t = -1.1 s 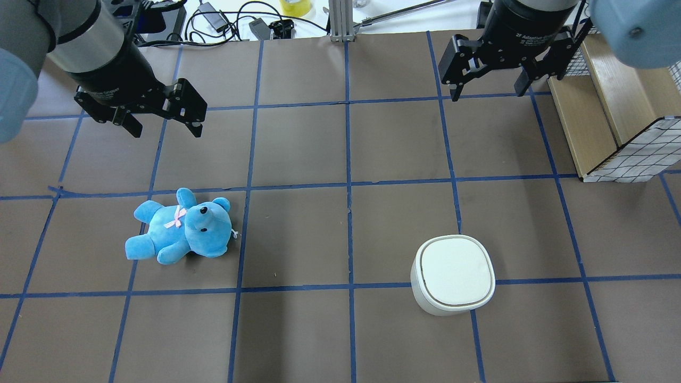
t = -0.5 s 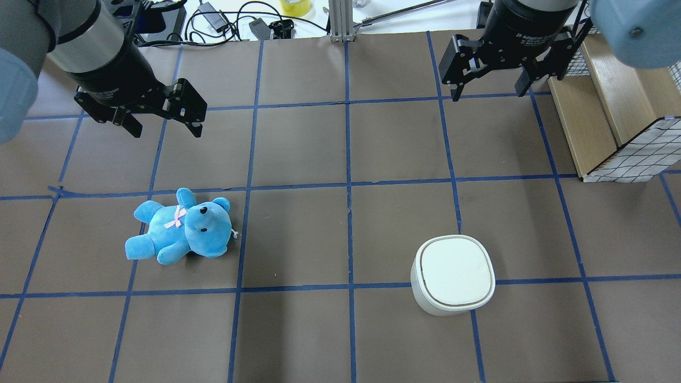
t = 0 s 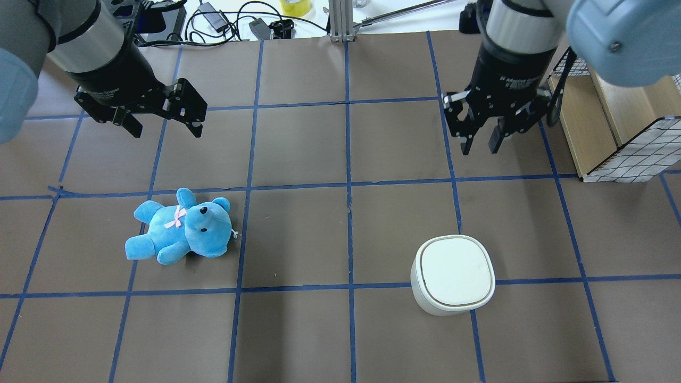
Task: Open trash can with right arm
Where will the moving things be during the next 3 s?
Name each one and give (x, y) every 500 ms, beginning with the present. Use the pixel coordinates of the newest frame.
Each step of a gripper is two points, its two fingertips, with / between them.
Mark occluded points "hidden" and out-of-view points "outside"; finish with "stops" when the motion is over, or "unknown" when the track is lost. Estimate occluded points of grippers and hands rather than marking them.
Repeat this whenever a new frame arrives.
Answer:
robot's right gripper: (462, 146)/(498, 144) (468, 243)/(468, 243) (461, 270)/(461, 270) (447, 253)/(470, 250) (435, 185)/(493, 180) (461, 115)/(521, 111) (461, 104)/(521, 101)

